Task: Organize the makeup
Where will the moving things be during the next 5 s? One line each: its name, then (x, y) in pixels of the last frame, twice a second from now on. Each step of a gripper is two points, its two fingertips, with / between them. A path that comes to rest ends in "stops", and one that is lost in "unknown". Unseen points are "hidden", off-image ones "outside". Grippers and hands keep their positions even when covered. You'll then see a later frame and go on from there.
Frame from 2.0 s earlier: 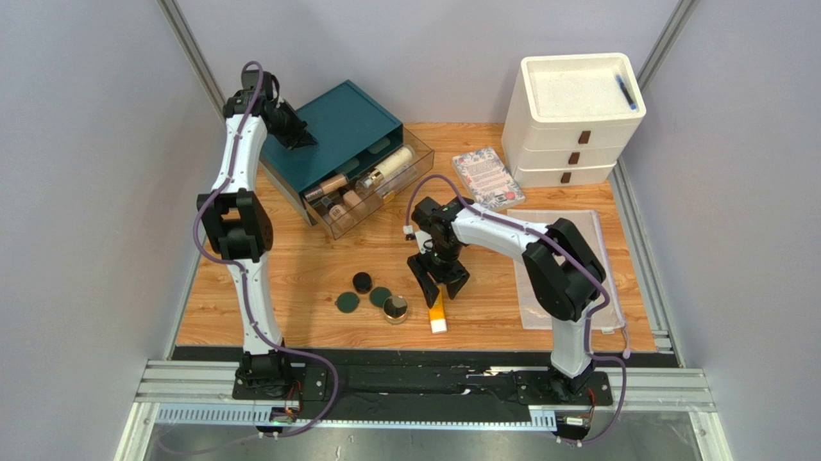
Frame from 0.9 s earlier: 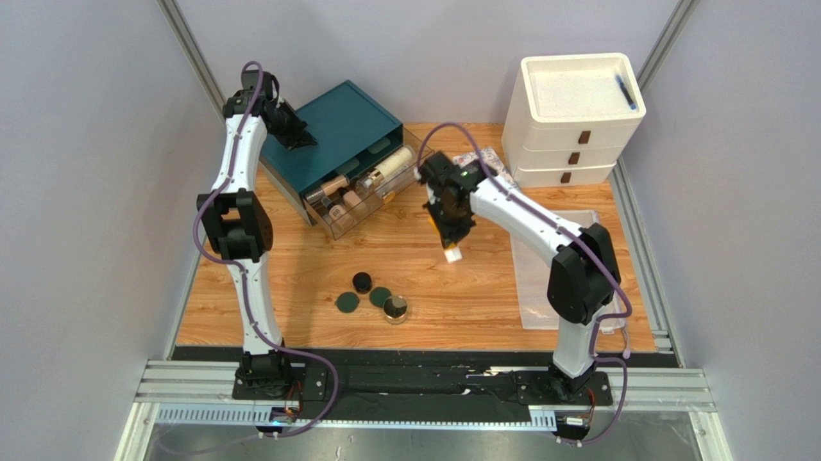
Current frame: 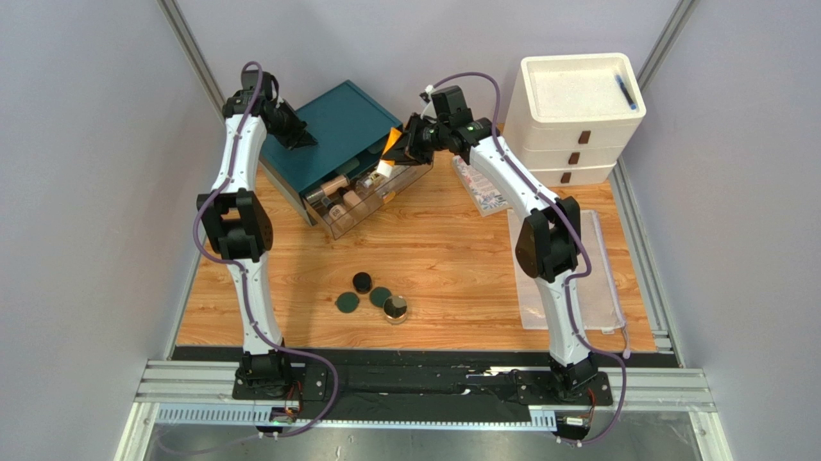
orange tube with white cap: (389, 152) (362, 161) (354, 162) (354, 161) hidden hidden hidden hidden hidden hidden hidden
clear drawer with cosmetic bottles: (368, 183) (368, 183) (368, 183) (366, 182) (352, 170) (341, 159) stops
clear drawer with gold handle: (340, 170) (340, 170) (340, 170) (340, 170) (340, 170) (340, 170) (340, 170) (340, 170) (340, 170) (343, 173) (360, 187)
robot's right gripper: (387, 160)/(388, 161) (374, 154)/(390, 166) (424, 163)/(424, 163) (414, 202)/(414, 203) (389, 178)/(389, 178) (365, 166)/(365, 166) (361, 172)/(361, 172) (357, 184)/(366, 198) (357, 184)/(365, 198) (360, 187)/(361, 189) (394, 205)/(395, 206)

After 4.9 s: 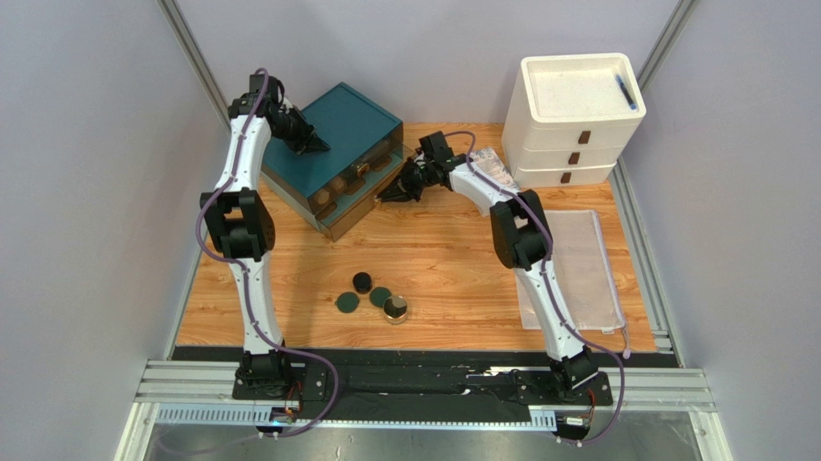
clear drawer with gold handle: (357, 184) (374, 196) (382, 202) stops
round gold-lidded jar: (395, 309) (395, 309) (395, 309) (395, 309) (396, 308) (398, 286) (412, 214) (417, 167) (403, 186) stops
robot's right gripper: (383, 199)/(384, 200) (410, 216)/(418, 222) (415, 211)/(428, 215) (382, 302)/(404, 283) (392, 324)/(412, 298) (399, 316)/(411, 300) (398, 228)/(416, 220) (410, 172)/(427, 174) (393, 178)/(415, 183) (393, 177)/(415, 182) (355, 242)/(376, 229)

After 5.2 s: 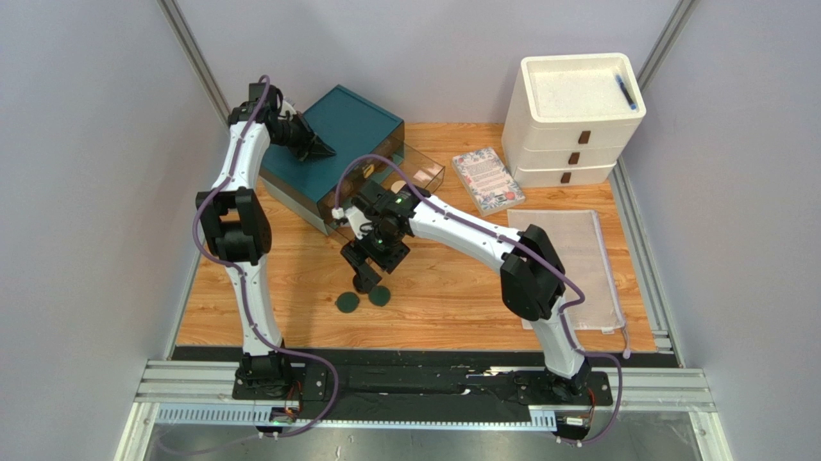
dark green round puff: (380, 296) (380, 295) (384, 287) (401, 283) hidden hidden hidden hidden (376, 213) (376, 213) hidden
robot's left gripper: (335, 154)/(335, 154) (335, 154)/(335, 154) (335, 154)/(335, 154) (335, 155)/(335, 155) (335, 157)/(335, 157) (338, 164)/(338, 164) (342, 166)/(342, 166) (342, 168)/(342, 168) stops
robot's right gripper: (368, 292)/(387, 273) (378, 316)/(394, 295) (393, 294)/(395, 291) (410, 291)/(410, 290) (381, 217)/(381, 216) (376, 206)/(402, 197) (355, 262)/(380, 249) (349, 288)/(373, 274) (359, 286)/(365, 283) (366, 286)/(377, 279) (364, 224)/(376, 218)

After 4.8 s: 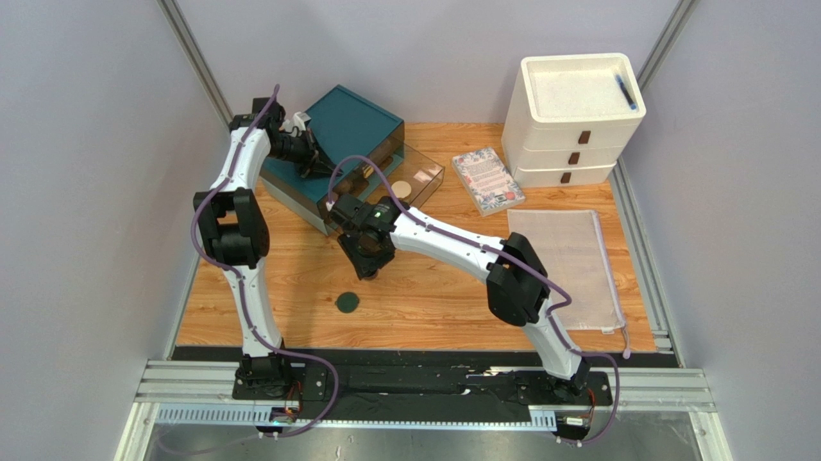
small black jar: (368, 271) hidden (375, 236) (375, 238) (375, 238) (375, 238) (375, 238) (375, 238) hidden hidden hidden
dark green round puff: (348, 302) (348, 302) (348, 302) (348, 302) hidden (348, 302) (339, 304) (336, 305) (336, 305) (336, 305) (328, 314)
robot's right gripper: (366, 275)/(377, 268) (372, 214)/(384, 209) (371, 230)/(388, 223) (369, 222)/(387, 214) (347, 308)/(359, 292) (360, 322)/(372, 306) (346, 316)/(358, 301) (357, 308)/(357, 308) (346, 295)/(360, 278) (335, 313)/(351, 295) (339, 304)/(339, 304)

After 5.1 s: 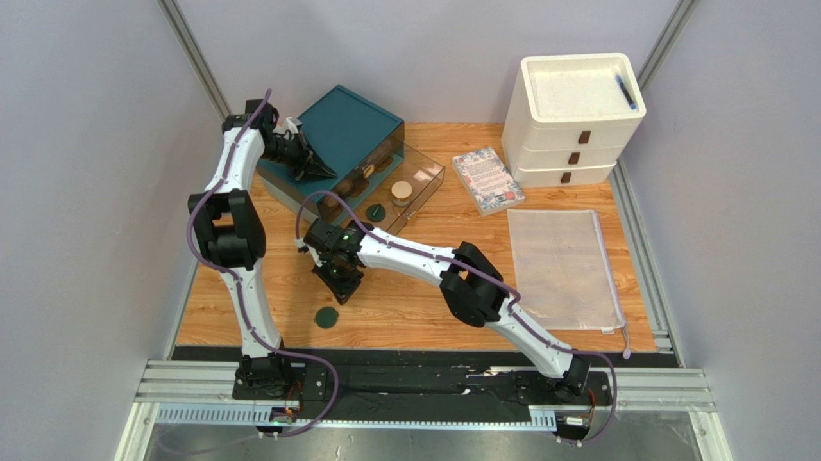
clear drawer with gold handle: (382, 202) (382, 202) (382, 202) (382, 202) (382, 202) (382, 202) (382, 202) (382, 202) (382, 202) (381, 201) (357, 183)
round gold-lidded jar: (402, 192) (402, 192) (402, 192) (402, 192) (402, 192) (402, 192) hidden hidden (402, 192) (401, 192) (376, 178)
dark green round puff: (376, 213) (376, 213) (376, 213) (376, 213) (376, 213) (376, 213) hidden hidden (376, 213) (374, 211) (350, 196)
small black jar: hidden hidden (375, 238) (375, 238) (375, 238) hidden (375, 238) (375, 238) (374, 238) (373, 236) (344, 213)
dark green round puff: (326, 318) (326, 318) hidden (326, 311) (328, 308) (373, 269) (371, 241) (372, 229) (372, 228) (370, 226) (344, 207)
robot's right gripper: (343, 301)/(344, 300) (331, 315)/(347, 296) (320, 335)/(336, 315) (327, 323)/(337, 312) (337, 310)/(338, 310) (379, 270)/(379, 270) (373, 218)/(374, 218) (375, 222)/(395, 213) (432, 194)/(432, 194) (411, 219)/(412, 220) (376, 192)/(376, 192)

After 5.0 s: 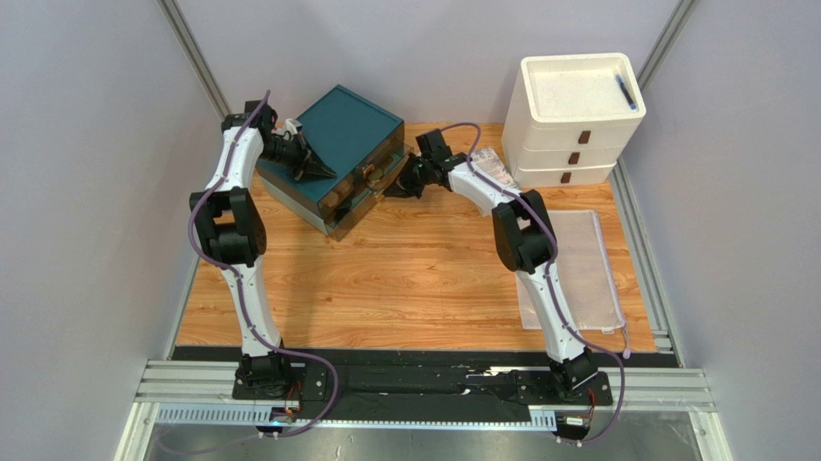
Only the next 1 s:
robot's right gripper: (385, 194)/(385, 194) (371, 195)/(371, 195) (406, 143)/(418, 148)

